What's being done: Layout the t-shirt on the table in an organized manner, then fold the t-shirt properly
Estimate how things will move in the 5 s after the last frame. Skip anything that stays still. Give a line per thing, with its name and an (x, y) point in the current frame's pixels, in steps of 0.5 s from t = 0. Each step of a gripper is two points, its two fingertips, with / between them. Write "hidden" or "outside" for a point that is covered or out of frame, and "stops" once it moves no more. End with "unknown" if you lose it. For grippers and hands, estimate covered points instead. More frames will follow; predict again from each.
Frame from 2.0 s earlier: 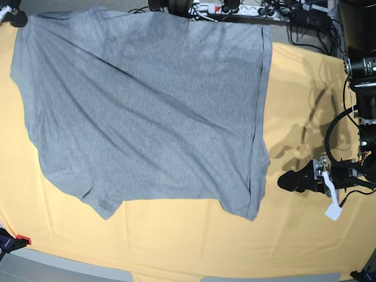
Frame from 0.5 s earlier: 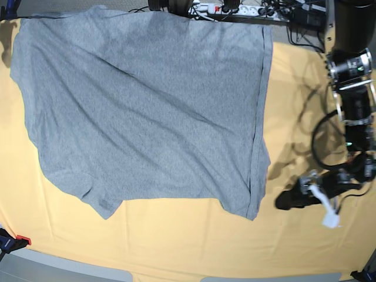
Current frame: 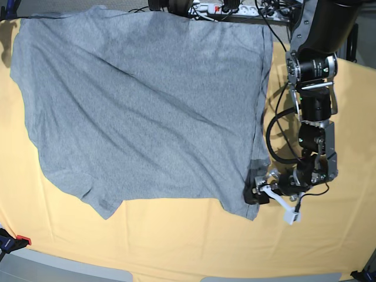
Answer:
grey t-shirt: (147, 107) (147, 107) (146, 105) (146, 104) (149, 104) (158, 106) (167, 108) (171, 108) (172, 108) (172, 108) (168, 112)
robot's left gripper: (269, 196)/(249, 198) (244, 178)/(231, 177) (218, 157)/(217, 157) (238, 166)/(237, 166) (255, 161)/(255, 160) (295, 162)/(294, 162) (280, 156)/(279, 156) (278, 156)/(278, 156) (278, 156)/(277, 156) (278, 156)/(277, 156) (279, 163)/(278, 163)
robot's right gripper: outside outside outside outside (26, 176)/(10, 176) (45, 184)/(32, 184) (79, 187)/(64, 189) (92, 177)/(78, 177) (106, 181)/(94, 180) (103, 186)/(101, 186) (78, 195)/(77, 195)

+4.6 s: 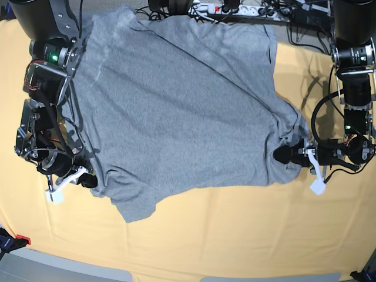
grey t-shirt: (172, 108) (167, 113) (162, 118) (158, 124) stops
robot's left gripper: (278, 156)/(277, 156) (280, 175)/(279, 175) (269, 209)/(268, 209) (262, 222)/(261, 222) (267, 222)/(266, 221) (267, 218)/(257, 216) (270, 222)/(252, 218) (278, 185)/(265, 180) (289, 152)/(277, 144) (319, 141)/(307, 138) (316, 130)/(305, 127)
robot's right gripper: (99, 187)/(99, 187) (71, 194)/(69, 194) (49, 190)/(48, 190) (40, 209)/(39, 209) (37, 208)/(36, 208) (34, 202)/(27, 202) (29, 219)/(10, 217) (39, 180)/(22, 184) (34, 96)/(17, 101) (52, 43)/(35, 45) (53, 51)/(43, 49)

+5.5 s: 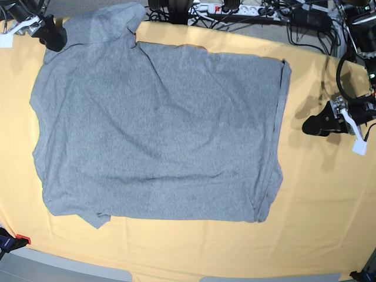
grey t-shirt: (157, 126) (157, 126) (157, 126) (156, 126) (156, 126) (156, 126) (156, 126) (156, 126) (155, 123) (154, 116) (154, 108)
robot's left gripper: (315, 133)/(305, 130) (313, 134)/(304, 131) (312, 127)/(303, 125) (305, 102)/(294, 94) (304, 73)/(291, 65) (278, 69)/(266, 60) (265, 59)/(264, 59) (287, 69)/(287, 68) (276, 52)/(275, 51) (282, 48)/(281, 47) (287, 25)/(286, 23)
robot's right gripper: (59, 48)/(52, 46) (63, 49)/(56, 47) (70, 48)/(69, 48) (63, 50)/(62, 50) (61, 50)/(61, 50) (61, 50)/(61, 50) (61, 51)/(60, 51) (52, 60)/(52, 60) (55, 50)/(54, 50) (43, 40)/(42, 40) (40, 33)/(40, 33)

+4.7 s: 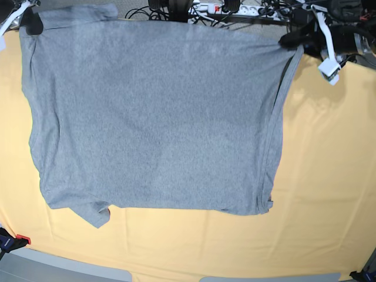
grey t-shirt: (153, 113) (154, 105) (154, 99) (154, 102) (152, 108) (152, 115) (152, 120) stops
robot's left gripper: (284, 42)/(283, 41) (286, 16)/(285, 15) outside (289, 12)/(289, 11) (279, 55)/(279, 53) (287, 82)/(286, 80) (271, 82)/(270, 81) (275, 94)/(272, 90) (284, 101)/(269, 82) stops
robot's right gripper: (40, 34)/(39, 35) (41, 27)/(40, 27) (42, 14)/(41, 14) (41, 18)/(40, 18) (38, 48)/(37, 48) (38, 73)/(37, 73) (39, 89)/(39, 89) (37, 93)/(31, 95) (47, 71)/(32, 76) (54, 53)/(39, 55) (63, 56)/(53, 57)

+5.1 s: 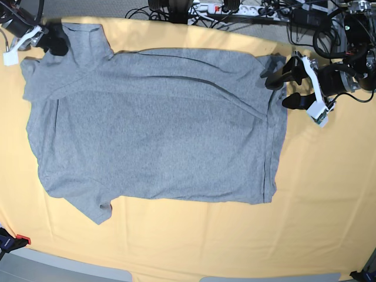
robot's left gripper: (284, 101)/(269, 83) (284, 101)/(269, 83) (283, 101)/(268, 83) (283, 101)/(268, 83) (283, 100)/(268, 82) (297, 108)/(280, 90) (301, 107)/(284, 90) (309, 110)/(290, 95) (312, 111)/(293, 97) (315, 113)/(296, 98) (316, 113)/(297, 99)
robot's right gripper: (63, 55)/(57, 56) (54, 67)/(53, 68) (61, 97)/(60, 98) (81, 123)/(80, 124) (69, 119)/(68, 120) (64, 122)/(62, 122) (55, 123)/(53, 123) (54, 118)/(34, 123) (35, 81)/(16, 84) (36, 79)/(24, 76) (29, 79)/(28, 79)

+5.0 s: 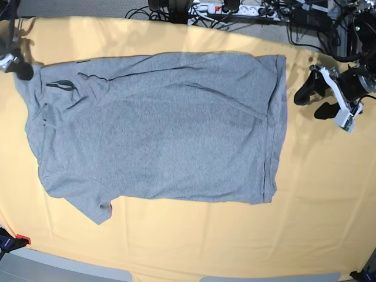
grey t-shirt: (154, 127) (152, 127) (152, 127) (152, 127) (152, 128) (152, 129) (152, 120) (153, 109) (153, 105) stops
robot's left gripper: (316, 113)/(297, 99) (321, 111)/(302, 96) (317, 71)/(298, 64) (292, 70)/(273, 66) (271, 70)/(259, 66) (286, 76)/(284, 76) (292, 70)/(291, 69) (297, 63)/(296, 62) (295, 61)/(294, 59) (316, 78)/(300, 62) (354, 140)/(334, 133)
robot's right gripper: (29, 79)/(28, 79) (21, 79)/(20, 79) (21, 80)/(19, 79) (20, 82)/(19, 81) (20, 82)/(19, 81) (15, 83)/(14, 82) (19, 65)/(17, 65) (22, 45)/(21, 45) (24, 40)/(23, 40) (16, 46)/(9, 45) outside

